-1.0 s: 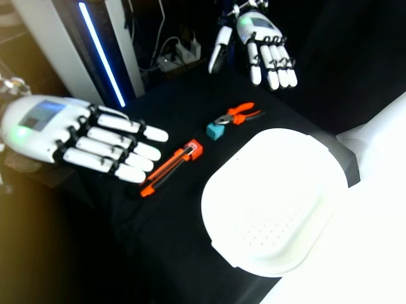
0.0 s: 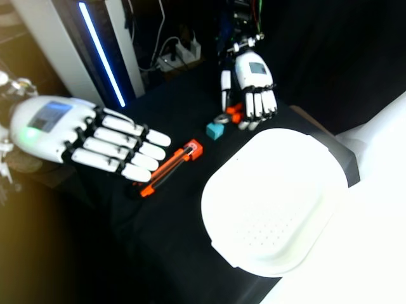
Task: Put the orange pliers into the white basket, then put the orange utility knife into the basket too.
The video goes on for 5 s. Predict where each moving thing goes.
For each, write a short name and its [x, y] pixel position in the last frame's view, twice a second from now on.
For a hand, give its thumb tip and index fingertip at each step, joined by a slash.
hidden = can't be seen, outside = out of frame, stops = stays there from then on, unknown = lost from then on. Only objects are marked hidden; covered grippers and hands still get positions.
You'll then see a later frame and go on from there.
orange pliers: [238, 116] [256, 99] [267, 112] [267, 152] [264, 168] [262, 184] [261, 187] stops
orange utility knife: [165, 172] [165, 172] [165, 172] [165, 172] [165, 172] [165, 172] [164, 172] [135, 142] [187, 129] [229, 164] [252, 173]
left robot hand: [133, 124]/[169, 142] [133, 124]/[170, 141] [136, 125]/[172, 141] [141, 129]/[177, 144] [147, 137]/[183, 151] [153, 144]/[189, 158] [156, 160]/[191, 174] [141, 134]/[172, 148] [194, 118]/[239, 118] [232, 154]/[261, 161] [223, 135]/[266, 141]
right robot hand: [225, 110]/[242, 127] [246, 110]/[265, 114] [259, 124]/[279, 133] [258, 136]/[280, 162] [255, 111]/[285, 132] [253, 87]/[290, 101] [256, 72]/[296, 85] [258, 72]/[295, 86] [256, 73]/[290, 86] [254, 75]/[287, 88] [250, 74]/[285, 87]

